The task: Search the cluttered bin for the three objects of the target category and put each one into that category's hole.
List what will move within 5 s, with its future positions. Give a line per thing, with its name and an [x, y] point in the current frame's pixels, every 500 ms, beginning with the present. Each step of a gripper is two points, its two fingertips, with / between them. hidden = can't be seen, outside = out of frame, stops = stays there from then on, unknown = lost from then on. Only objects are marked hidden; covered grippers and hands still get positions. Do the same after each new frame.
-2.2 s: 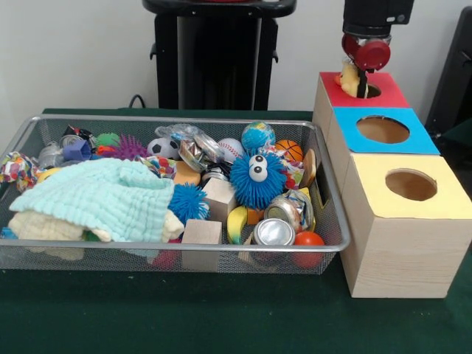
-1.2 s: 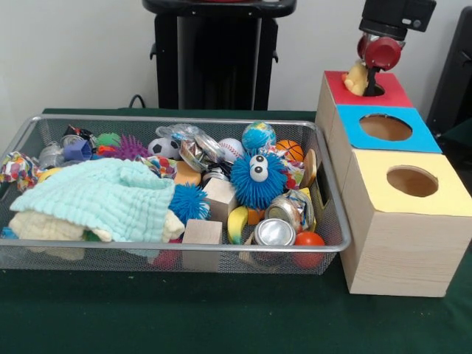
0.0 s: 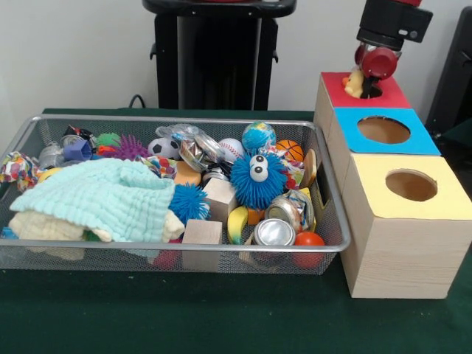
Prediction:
gripper: [356, 111]/[356, 111] [359, 115]/[359, 115] [360, 116]/[360, 116] [361, 116]/[361, 116] [365, 114]/[365, 114] [370, 116]/[363, 115] [370, 116]/[363, 115] [368, 116]/[361, 115] [363, 115]/[357, 113] [357, 107]/[351, 104] [356, 105]/[351, 102]

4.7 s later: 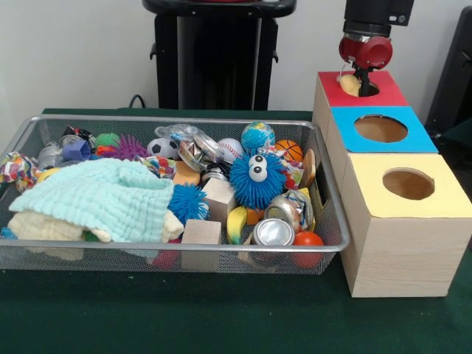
gripper: [356, 105]/[351, 102] [356, 105]/[351, 102] [357, 106]/[351, 103] [357, 107]/[352, 104] [362, 108]/[356, 105] [363, 109]/[358, 106] [364, 110]/[358, 106] [365, 109]/[359, 106] [366, 100]/[360, 97] stops

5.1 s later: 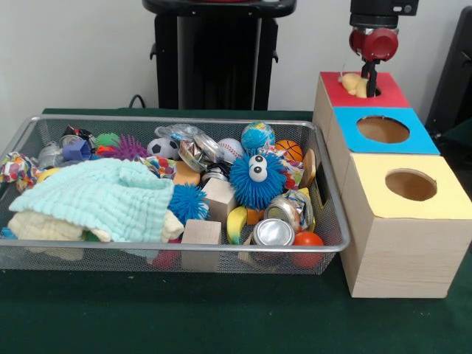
gripper: [366, 97]/[363, 95] [369, 92]/[368, 92] [369, 91]/[368, 90] [368, 91]/[368, 91] [362, 100]/[362, 100] [356, 111]/[356, 111] [359, 110]/[359, 110] [362, 108]/[362, 108] [353, 111]/[353, 111] [351, 105]/[351, 105] [350, 105]/[350, 104]

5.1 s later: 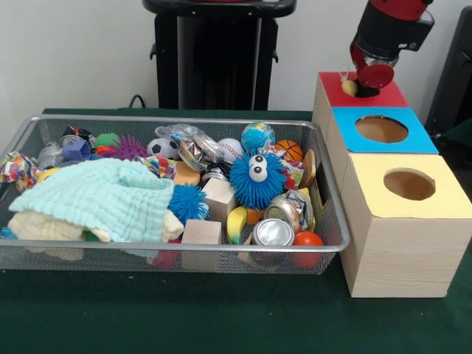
yellow plush duck: [352, 92] [353, 90] [354, 84] [354, 79] [354, 78] [355, 79] [358, 80] [359, 86] stops
gripper: [350, 104]/[350, 104] [355, 100]/[355, 99] [361, 90]/[361, 89] [361, 83]/[361, 83] [361, 83]/[361, 83] [362, 84]/[362, 84] [366, 87]/[366, 86] [367, 95]/[367, 95] [366, 96]/[366, 96] [367, 97]/[367, 96] [366, 103]/[364, 94]

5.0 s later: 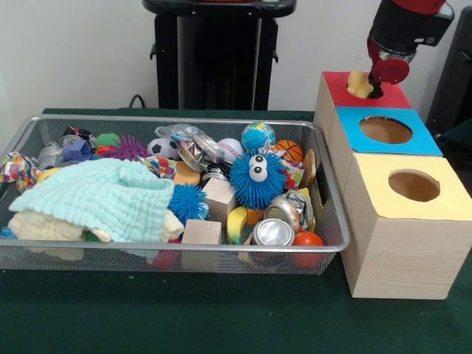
gripper: [366, 103]/[364, 94] [366, 103]/[364, 94] [365, 104]/[363, 94] [367, 95]/[365, 86] [375, 80]/[371, 69] [367, 79]/[363, 67] [364, 82]/[360, 69] [365, 81]/[361, 68] [363, 77]/[359, 65] [326, 74]/[325, 62] [313, 68]/[311, 57]

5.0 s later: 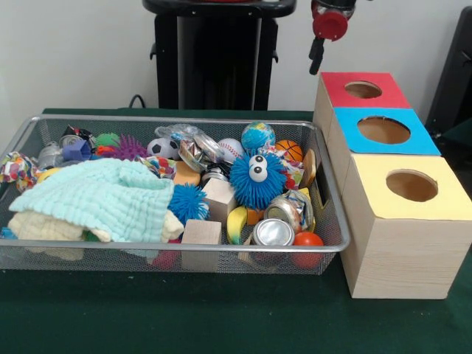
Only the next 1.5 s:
gripper: [313, 68]/[311, 57] [297, 61]/[295, 50] [254, 57]/[252, 47] [215, 60]/[212, 49]

